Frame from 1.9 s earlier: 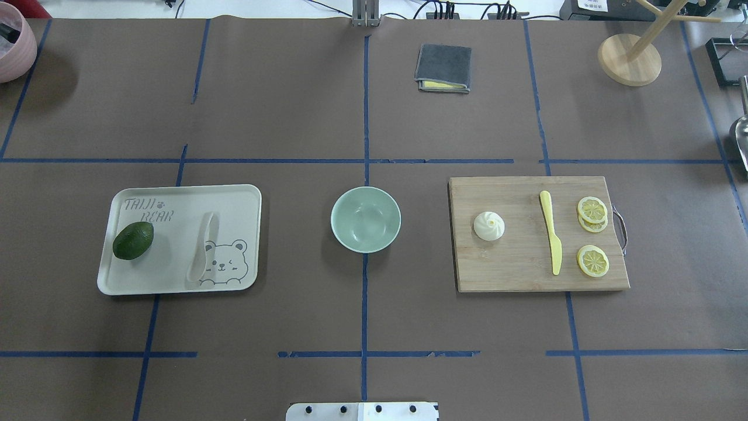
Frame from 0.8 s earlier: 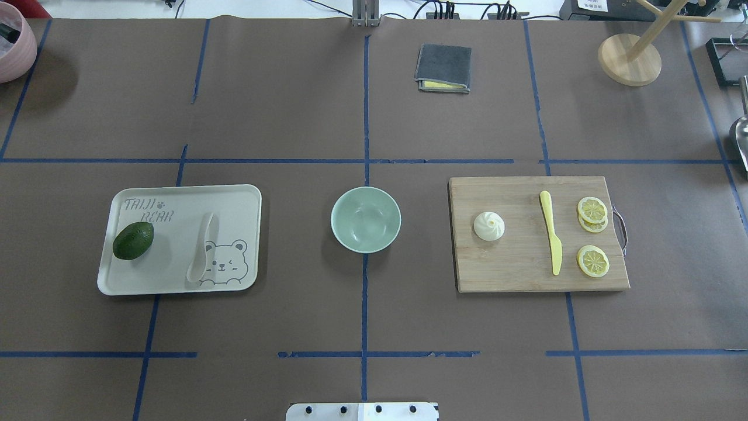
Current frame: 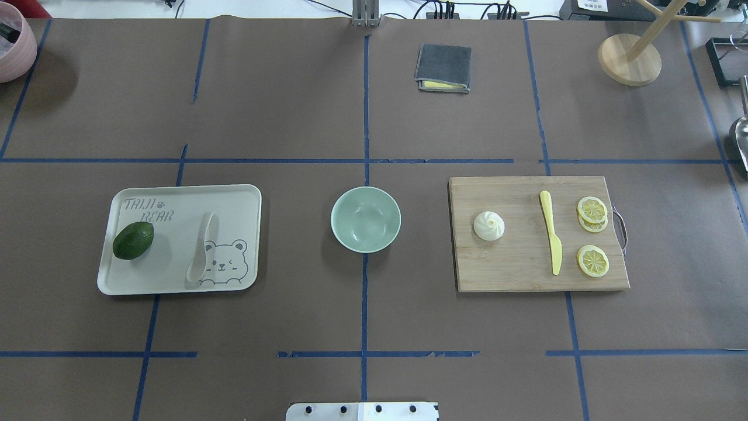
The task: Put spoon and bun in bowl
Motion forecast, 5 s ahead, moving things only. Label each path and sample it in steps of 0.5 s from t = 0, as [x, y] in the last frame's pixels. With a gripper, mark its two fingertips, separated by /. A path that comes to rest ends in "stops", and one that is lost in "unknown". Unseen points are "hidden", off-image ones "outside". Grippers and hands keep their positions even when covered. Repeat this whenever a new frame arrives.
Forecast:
white ceramic spoon: [202, 248] [202, 248] [202, 248] [202, 248] [202, 248] [203, 248] [203, 248] [217, 240] [264, 216] [338, 209] [349, 210]
robot's left gripper: outside [74, 123]/[110, 141] [135, 179]/[177, 188] [182, 223]/[217, 224] [196, 233]/[224, 234] [198, 234]/[217, 235] [200, 234]/[212, 234] [213, 229]/[220, 229] [258, 203]/[266, 201] [328, 197]/[335, 194] [342, 204]/[350, 200]

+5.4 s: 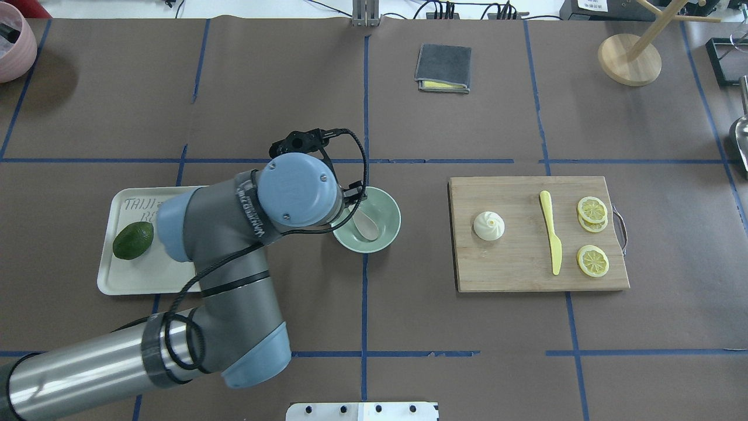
white steamed bun: [489, 226] [489, 226] [489, 226] [489, 226] [489, 226] [489, 226] [489, 226] [489, 226] [463, 218] [434, 209] [400, 210]
robot's left gripper: [312, 212]/[347, 200] [257, 188]/[306, 193] [119, 119]/[165, 141] outside outside outside outside stops
robot's right gripper: outside [740, 116]/outside [663, 123]/[702, 111] [556, 148]/[600, 139] [490, 193]/[536, 183] [472, 219]/[514, 209] [471, 221]/[508, 211] [479, 224]/[501, 218] [487, 223]/[490, 222] [457, 209]/[460, 209] [392, 198]/[394, 198]

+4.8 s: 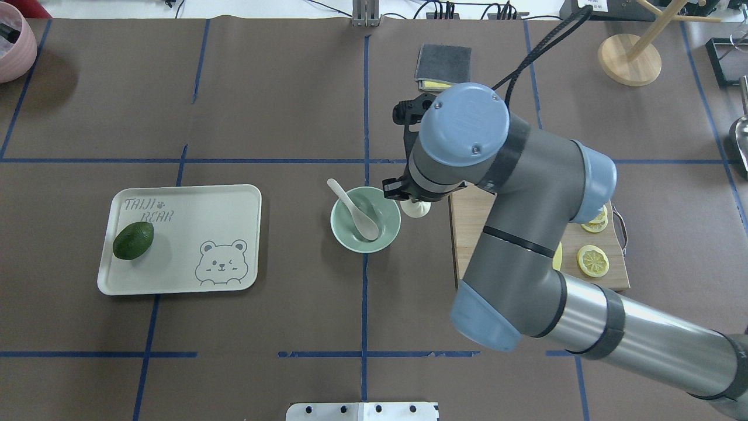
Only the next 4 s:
white steamed bun: [415, 203] [374, 223] [381, 224] stops
robot's right gripper: [414, 197]/[417, 197] [370, 205]/[375, 204] [358, 197]/[401, 192] [457, 128]/[503, 117] [626, 77]/[669, 58] outside outside outside outside

